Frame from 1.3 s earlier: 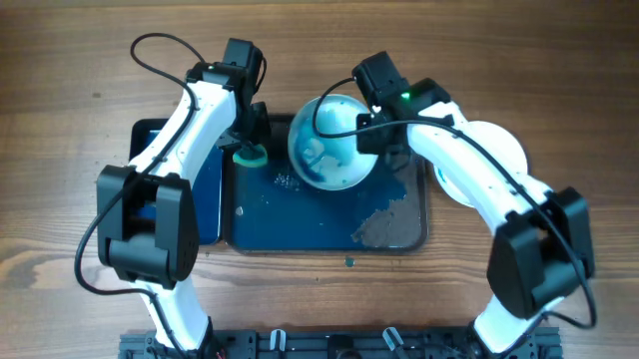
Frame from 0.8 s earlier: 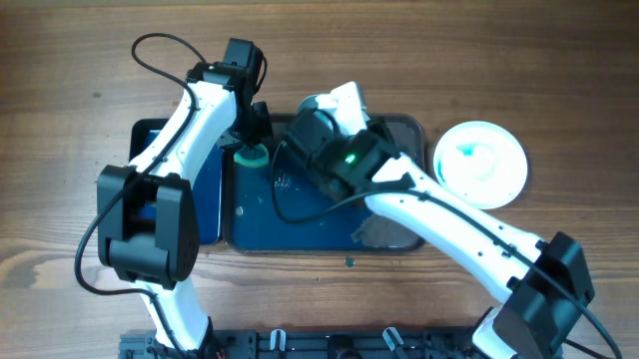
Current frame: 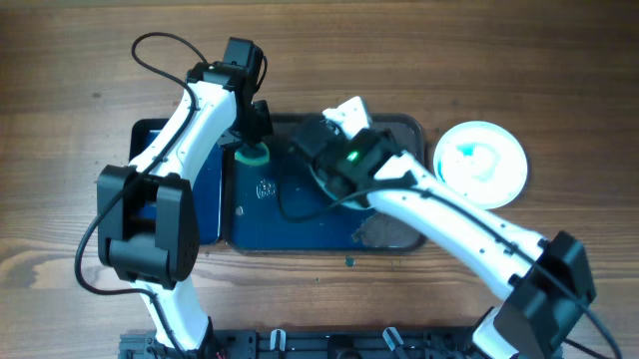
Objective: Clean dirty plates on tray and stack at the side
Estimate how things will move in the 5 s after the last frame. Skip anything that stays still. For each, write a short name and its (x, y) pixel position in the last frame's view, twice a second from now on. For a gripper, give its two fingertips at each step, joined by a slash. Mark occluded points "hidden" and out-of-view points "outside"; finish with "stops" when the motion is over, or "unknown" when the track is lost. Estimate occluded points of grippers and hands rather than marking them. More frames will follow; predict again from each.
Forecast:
white plate with blue smears: (354, 161) (396, 133) (482, 156) (480, 165) stops
green sponge: (252, 154) (252, 153) (252, 154) (216, 162) (179, 194) (178, 190) (177, 186) stops
robot's left gripper: (252, 139)/(252, 139) (252, 138)/(253, 137) (252, 140)/(252, 140) (215, 147)/(216, 147) (160, 178)/(204, 169) (105, 129)/(166, 115) stops
robot's right gripper: (384, 149)/(384, 149) (447, 141)/(448, 141) (518, 182)/(519, 183) (487, 148)/(525, 173) (469, 136)/(510, 155) (537, 71)/(602, 80) (529, 137)/(593, 151) (492, 108)/(562, 99) (452, 177)/(510, 164) (440, 191)/(493, 179) (440, 191)/(492, 179)

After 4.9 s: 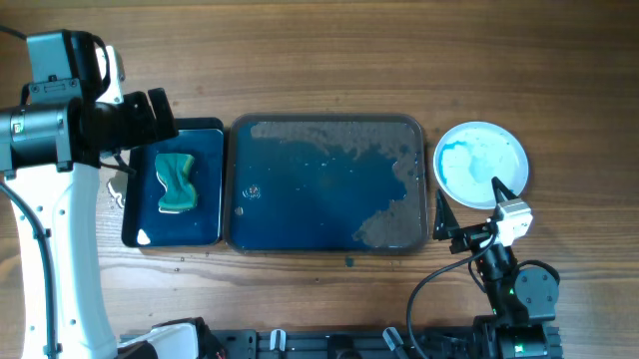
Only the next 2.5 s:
robot's left gripper: (105, 130)/(166, 115) (95, 140)/(160, 125) (137, 165)/(196, 160) (140, 188)/(197, 182) (150, 195)/(204, 188) (151, 195)/(204, 188)

